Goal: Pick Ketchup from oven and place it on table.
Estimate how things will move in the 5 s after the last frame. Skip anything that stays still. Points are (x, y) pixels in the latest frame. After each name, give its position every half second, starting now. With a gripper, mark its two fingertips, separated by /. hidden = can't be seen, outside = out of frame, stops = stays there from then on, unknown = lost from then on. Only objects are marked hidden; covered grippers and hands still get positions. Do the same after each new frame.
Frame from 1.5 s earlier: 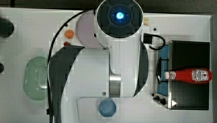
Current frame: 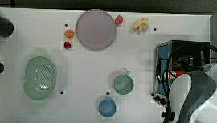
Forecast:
red ketchup bottle: (190, 76) (190, 76) (190, 76) (190, 75) (189, 73) hidden hidden hidden (117, 69) (114, 68) hidden
robot gripper: (188, 64)/(188, 85) (190, 66)/(190, 84) (192, 68)/(192, 83) (192, 69)/(192, 81) (185, 66)/(185, 78) (145, 56)/(145, 68) (104, 47)/(104, 58) (113, 58)/(113, 68) (119, 64)/(119, 73) (116, 62)/(116, 74) (123, 56)/(123, 72)

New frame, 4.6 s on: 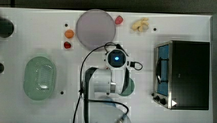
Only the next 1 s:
robot gripper: (115, 62)/(115, 74) (124, 55)/(124, 71) (126, 46)/(126, 66)

